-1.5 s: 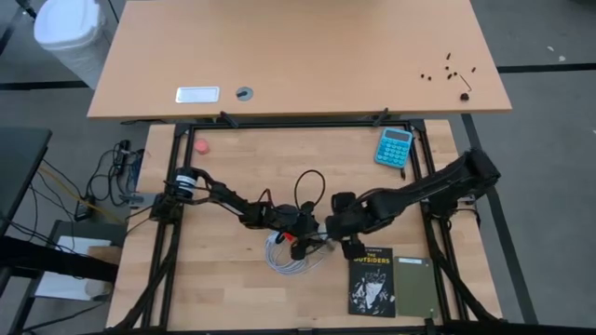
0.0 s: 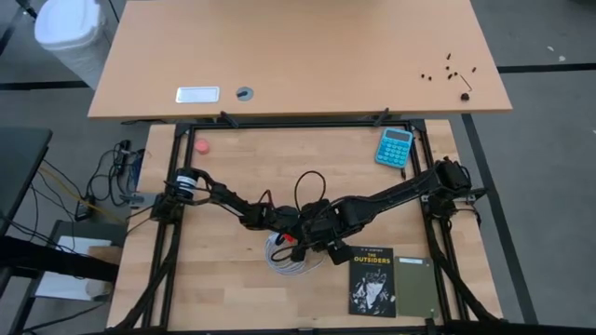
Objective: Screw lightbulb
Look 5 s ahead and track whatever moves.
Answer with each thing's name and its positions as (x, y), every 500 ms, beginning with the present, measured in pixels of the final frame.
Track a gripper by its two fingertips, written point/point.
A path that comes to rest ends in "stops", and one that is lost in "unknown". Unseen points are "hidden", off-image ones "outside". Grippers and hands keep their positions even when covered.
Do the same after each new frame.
white light bulb: hidden hidden hidden hidden hidden (327, 217) (328, 218) (329, 220) (329, 222) (328, 227) (323, 243)
lamp socket with round wooden base: hidden hidden hidden hidden hidden (322, 234) (322, 234) (322, 235) (323, 237) (322, 241) (320, 255)
robot's left gripper: (326, 234)/(325, 245) (326, 234)/(325, 245) (327, 232)/(325, 243) (326, 218)/(328, 229) (326, 216)/(328, 226) (326, 217)/(328, 227) (326, 219)/(327, 230) (327, 224)/(327, 235) (326, 224)/(327, 235) (327, 229)/(326, 240) (325, 246)/(320, 256)
robot's right gripper: (327, 247)/(318, 226) (325, 245)/(318, 228) (323, 243)/(321, 226) (319, 231)/(325, 215) (318, 228)/(323, 210) (318, 221)/(324, 200) (339, 223)/(344, 203) (328, 237)/(331, 218) (335, 256)/(335, 236) (335, 246)/(339, 227) (334, 252)/(334, 232)

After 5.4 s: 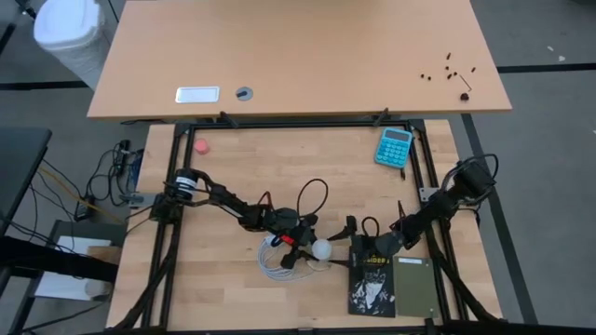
white light bulb: (321, 249) (320, 251) (320, 251) (320, 249) (324, 240) (326, 226) (326, 222) stops
lamp socket with round wooden base: (318, 261) (317, 262) (317, 262) (317, 260) (321, 251) (322, 239) (322, 236) stops
robot's left gripper: (323, 250)/(318, 260) (323, 251)/(318, 261) (323, 251)/(318, 261) (324, 250)/(319, 260) (327, 236)/(324, 247) (327, 224)/(327, 235) stops
robot's right gripper: (327, 259)/(325, 239) (312, 264)/(308, 244) (311, 261)/(308, 245) (310, 258)/(309, 245) (311, 246)/(313, 233) (314, 230)/(318, 219) (313, 221)/(318, 211) (313, 232)/(320, 214) (327, 238)/(333, 218) (329, 255)/(331, 235) (326, 237)/(332, 219)

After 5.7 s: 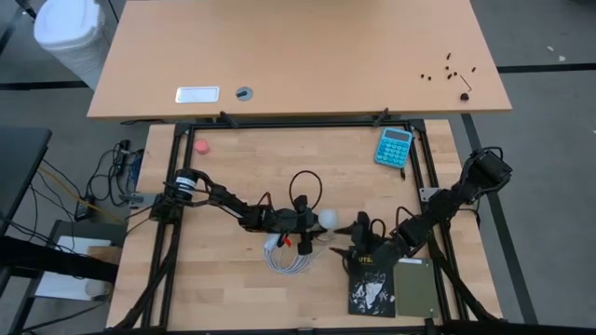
robot's right gripper: (329, 248)/(333, 231) (326, 232)/(333, 218) (329, 231)/(337, 218) (325, 236)/(334, 224) (325, 225)/(335, 214) (340, 216)/(351, 205) (334, 229)/(344, 216) (323, 228)/(334, 211) (314, 224)/(323, 207) (314, 225)/(324, 208) (315, 223)/(321, 213)

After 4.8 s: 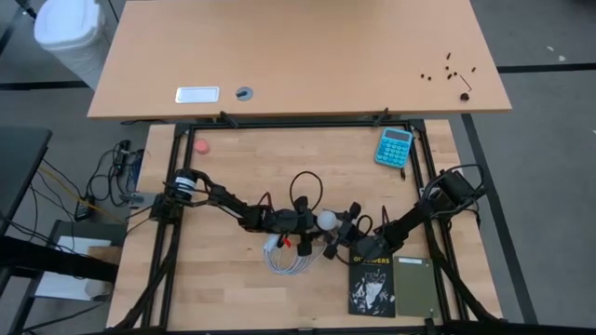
robot's right gripper: (315, 223)/(323, 210) (315, 223)/(321, 213) (315, 229)/(319, 219) (316, 239)/(315, 228) (318, 243)/(314, 233) (319, 242)/(315, 226) (333, 225)/(336, 209) (333, 232)/(337, 220) (318, 230)/(328, 219) (316, 228)/(326, 217) (314, 232)/(327, 216)

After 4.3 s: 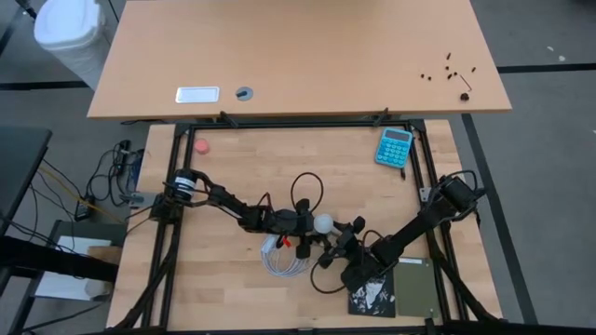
white light bulb: (323, 223) (325, 223) (327, 222) (327, 220) (328, 220) (327, 220) (326, 222) (326, 224) (325, 227) (326, 231) (329, 235)
robot's right gripper: (316, 228)/(326, 217) (315, 230)/(326, 218) (315, 226)/(331, 211) (312, 220)/(327, 207) (313, 219)/(327, 207) (314, 218)/(326, 208) (314, 221)/(325, 210) (313, 225)/(323, 214) (313, 229)/(320, 219) (314, 235)/(319, 225) (318, 244)/(321, 231)

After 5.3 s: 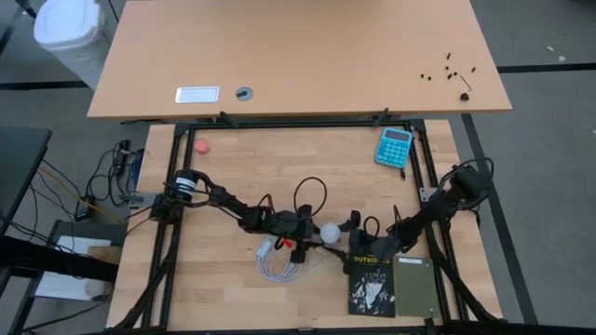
robot's right gripper: (322, 247)/(326, 229) (334, 241)/(338, 221) (336, 239)/(341, 219) (338, 234)/(344, 214) (338, 244)/(344, 224) (334, 244)/(340, 224) (330, 238)/(337, 217) (325, 238)/(330, 219) stops

